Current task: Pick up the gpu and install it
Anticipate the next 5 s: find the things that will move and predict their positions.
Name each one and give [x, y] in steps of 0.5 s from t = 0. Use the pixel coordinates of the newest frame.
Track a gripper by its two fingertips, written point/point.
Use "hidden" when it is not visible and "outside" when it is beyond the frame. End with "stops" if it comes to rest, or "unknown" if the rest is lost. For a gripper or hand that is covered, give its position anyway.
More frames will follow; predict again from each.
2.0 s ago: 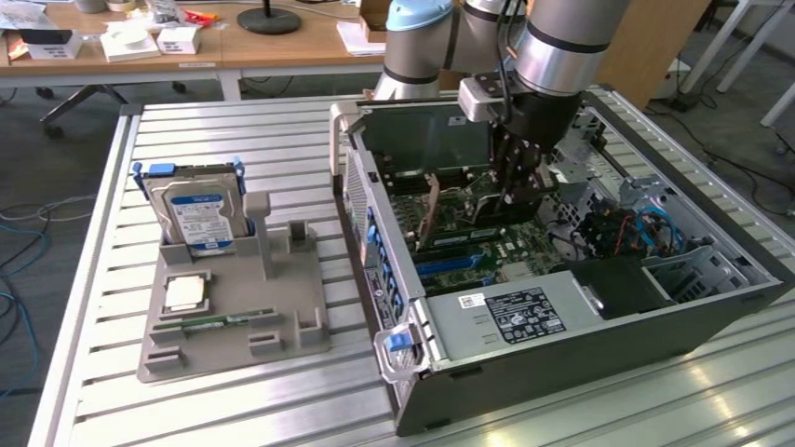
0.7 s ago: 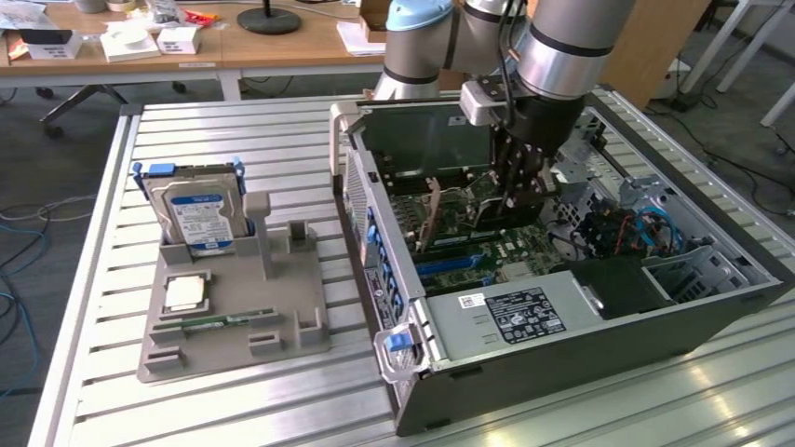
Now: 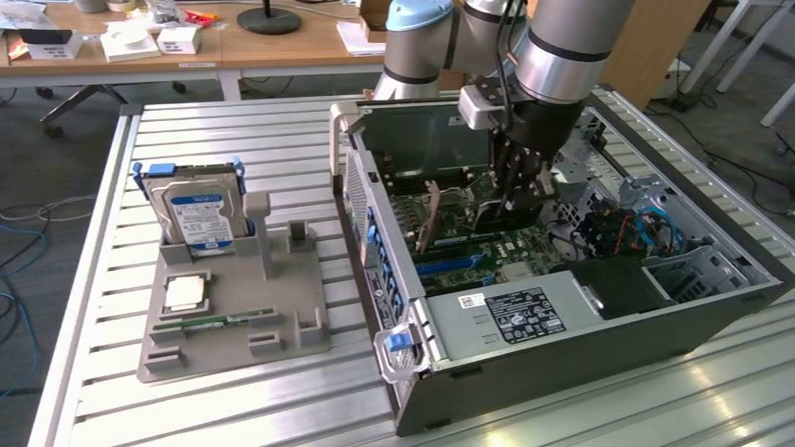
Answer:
graphics card: [479, 216] [479, 219] [478, 220] [477, 221] [474, 222] [473, 223] [473, 224] [471, 225] stops
robot gripper: [507, 210]/[504, 202] [505, 213]/[503, 205] [504, 214]/[501, 207] [503, 215]/[501, 207] [500, 216]/[497, 208] [499, 217]/[497, 209] [499, 218]/[497, 210] [497, 219]/[495, 211] [495, 220]/[493, 213] stops

